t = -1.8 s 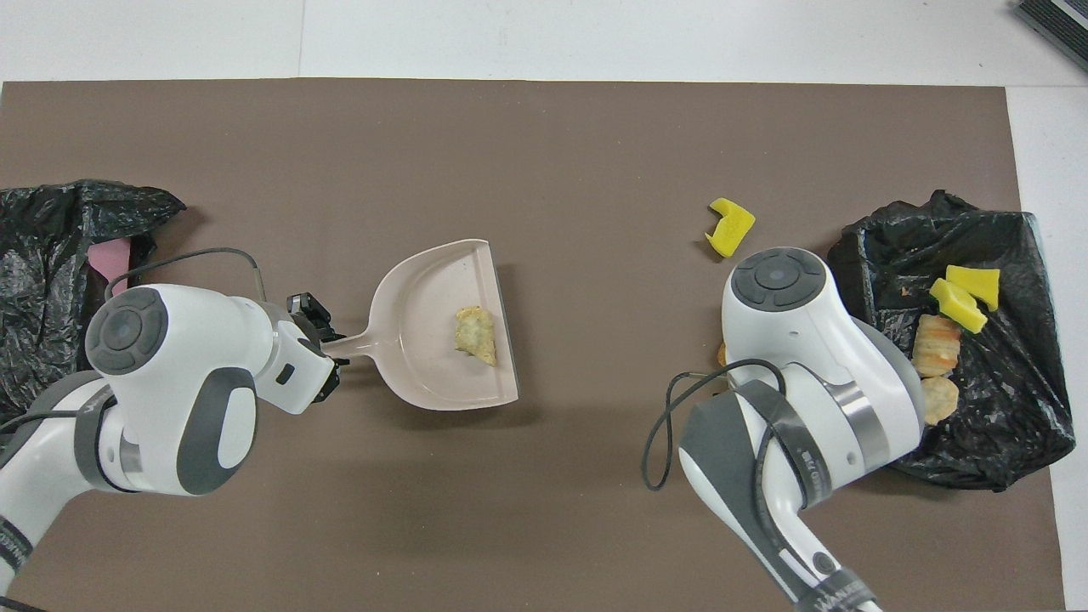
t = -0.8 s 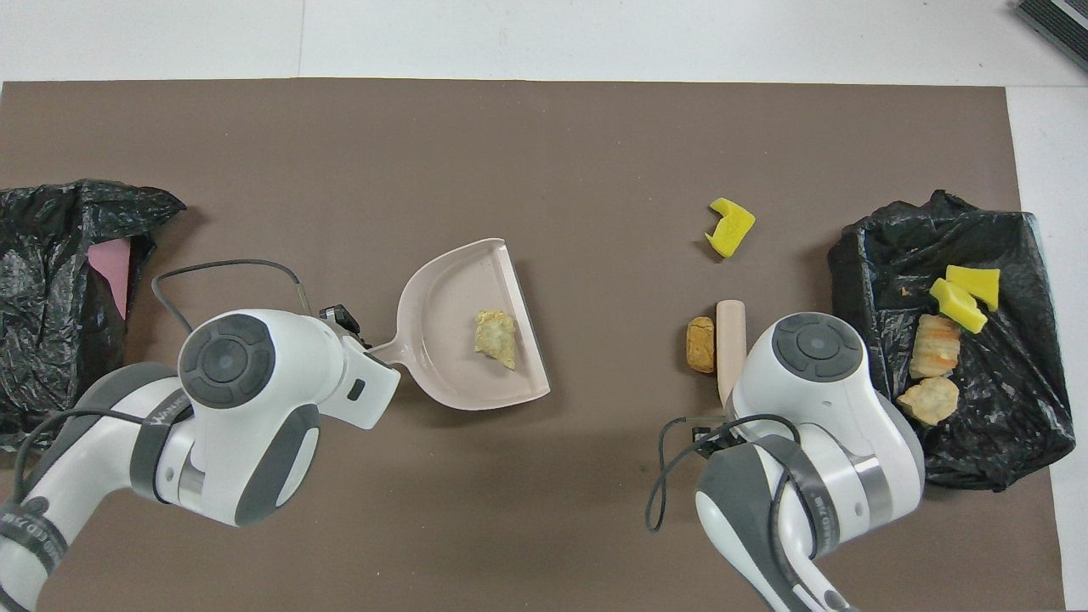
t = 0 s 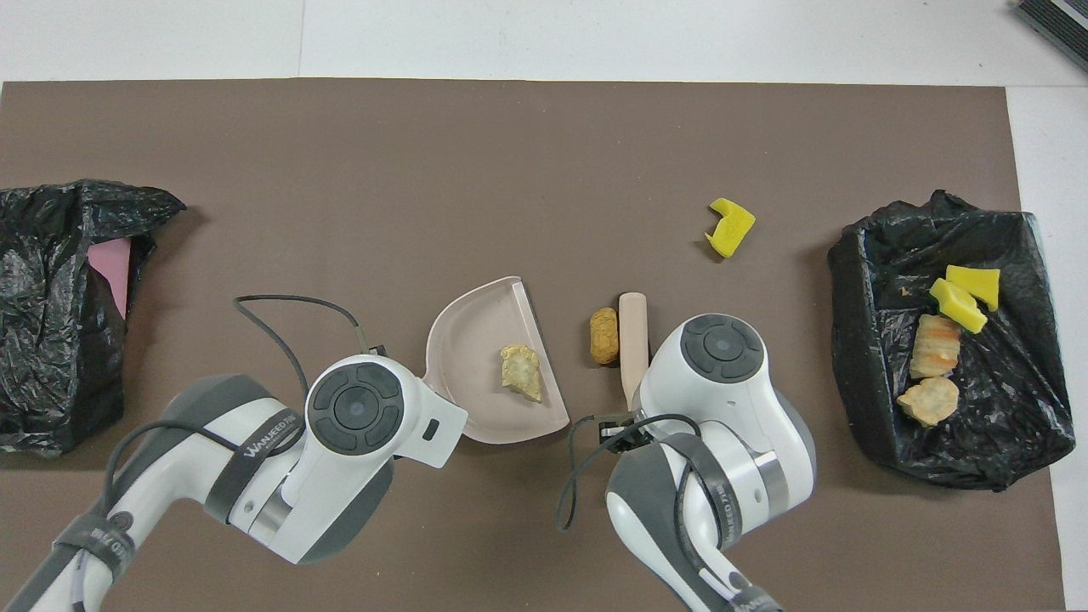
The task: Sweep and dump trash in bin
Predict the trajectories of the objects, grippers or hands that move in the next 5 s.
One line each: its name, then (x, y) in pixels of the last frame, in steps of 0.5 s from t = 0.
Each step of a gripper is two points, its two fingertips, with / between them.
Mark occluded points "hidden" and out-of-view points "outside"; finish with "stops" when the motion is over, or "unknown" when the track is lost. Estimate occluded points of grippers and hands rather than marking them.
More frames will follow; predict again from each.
beige dustpan: (484, 365) (490, 367) (495, 343) (496, 330) (496, 332) (502, 342) (505, 347) (506, 348) (508, 350) (508, 350) (514, 343)
beige hand brush: (639, 386) (559, 419) (595, 378) (693, 330) (778, 280) (797, 253) (779, 255) (731, 277) (638, 334) (571, 400) (572, 413)
pale food scrap: (520, 371) (490, 387) (486, 367) (483, 355) (488, 356) (497, 365) (500, 369) (501, 370) (502, 373) (499, 375) (503, 367)
brown nugget: (604, 335) (520, 362) (507, 337) (502, 322) (500, 324) (506, 334) (510, 339) (511, 341) (513, 344) (515, 349) (525, 346)
yellow sponge piece: (729, 226) (729, 226) (729, 226) (729, 226) (729, 226) (729, 226) (725, 226) (693, 240) (604, 296) (543, 360) (544, 372)
robot's left gripper: (397, 408)/(391, 388) (405, 407)/(399, 387) (414, 384)/(409, 364) (408, 367)/(402, 348) (417, 381)/(408, 363) (420, 396)/(411, 377) (423, 398)/(413, 379) (424, 399)/(415, 380) (425, 398)/(417, 379) (429, 394)/(422, 374) (438, 382)/(432, 362)
robot's right gripper: (650, 450)/(632, 451) (577, 488)/(559, 491) (587, 462)/(569, 465) (723, 400)/(704, 404) (819, 340)/(799, 344) (841, 309)/(823, 315) (813, 302)/(797, 309) (763, 324)/(747, 331) (667, 388)/(651, 394) (607, 463)/(590, 469) (614, 481)/(596, 486)

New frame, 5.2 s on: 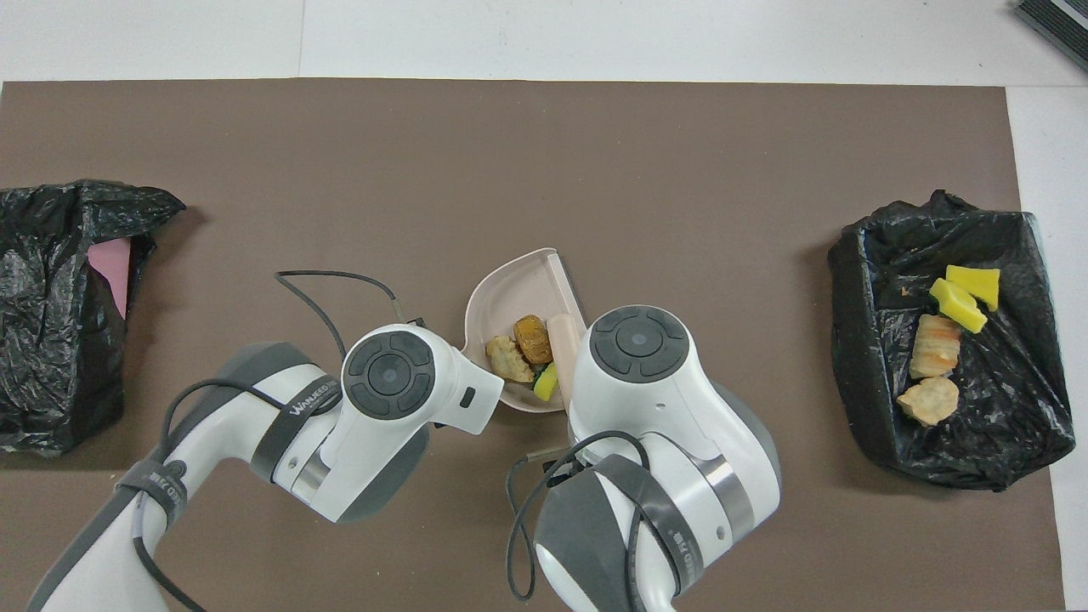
beige dustpan: (519, 337) (500, 322) (479, 311) (425, 290) (319, 276) (201, 272) (94, 284) (5, 316) hidden hidden hidden
beige hand brush: (576, 411) (588, 416) (602, 427) (593, 455) (560, 504) (536, 529) (532, 545) stops
pale food scrap: (508, 359) (492, 344) (470, 332) (412, 314) (304, 301) (183, 297) (95, 301) hidden hidden (19, 303) (14, 297)
brown nugget: (532, 340) (522, 328) (501, 318) (443, 301) (335, 290) (217, 288) (109, 299) (2, 332) (0, 315) (31, 333) (56, 348)
yellow sponge piece: (547, 371) (539, 359) (520, 349) (462, 335) (350, 331) (224, 335) (114, 348) (5, 382) hidden hidden hidden
robot's left gripper: (439, 379)/(432, 360) (421, 367)/(414, 349) (399, 356)/(392, 338) (333, 337)/(326, 316) (219, 328)/(214, 307) (89, 319)/(86, 295) outside outside outside outside outside
robot's right gripper: (611, 485)/(591, 490) (618, 493)/(598, 496) (635, 501)/(614, 504) (628, 535)/(608, 537) (580, 578)/(561, 579) (549, 610)/outside outside outside (555, 600)/(525, 601) (581, 541)/(543, 538) (709, 406)/(638, 391)

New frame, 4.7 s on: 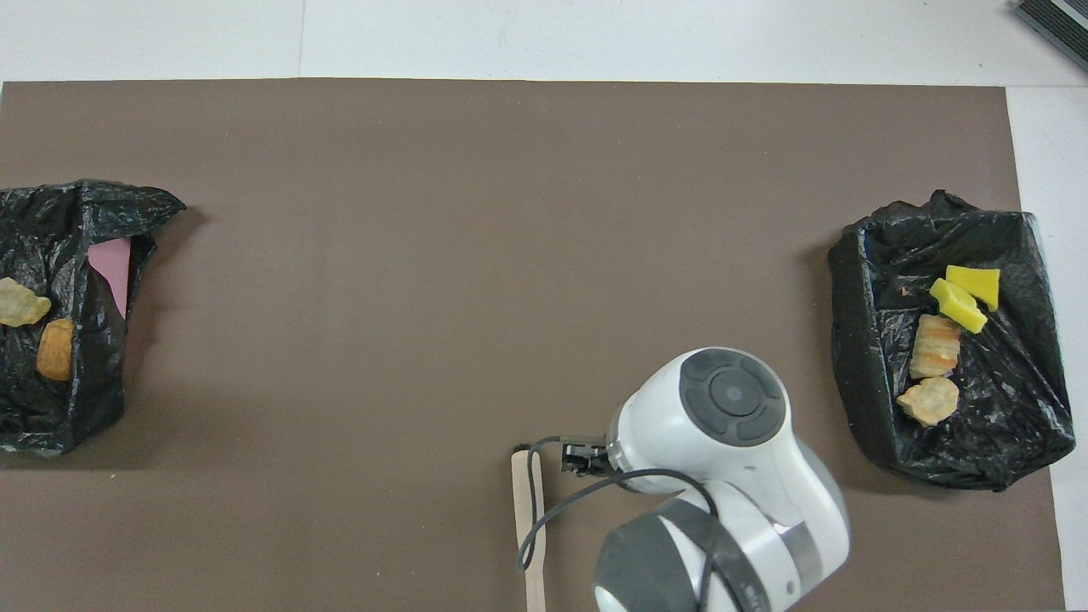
beige dustpan: hidden hidden hidden (46, 286) (131, 275) (258, 255) (387, 236) (486, 244) (524, 267) stops
robot's left gripper: outside outside outside outside (70, 368)/(42, 364) (252, 331)/(226, 331) (392, 326)/(368, 327) (499, 326)/(478, 327) (537, 343)/(510, 344) (526, 303)/(461, 309) (420, 231)/(353, 241)
robot's right gripper: (633, 477)/(583, 471) (769, 358)/(695, 345) (903, 327)/(814, 319) (962, 345)/(863, 334) (971, 341)/(873, 328) (987, 339)/(887, 324) stops

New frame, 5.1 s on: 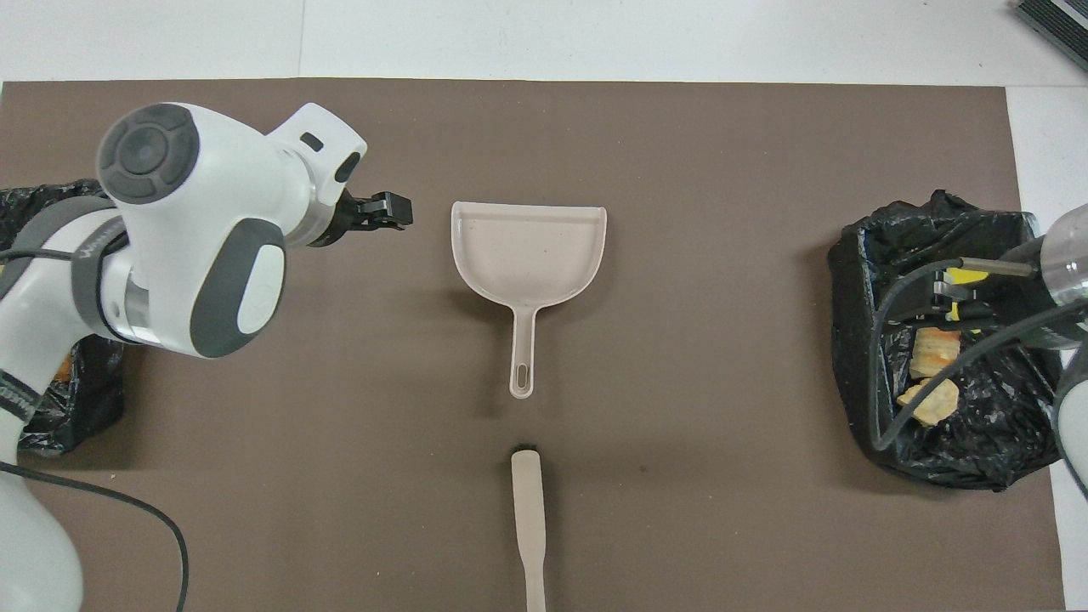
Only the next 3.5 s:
robot's left gripper: (399, 220)/(332, 231) (278, 207)/(206, 216) (197, 216)/(118, 223) (202, 220)/(122, 224) (181, 219)/(91, 214) (132, 273)/(34, 266) (129, 298)/(32, 290) (129, 299)/(31, 291)

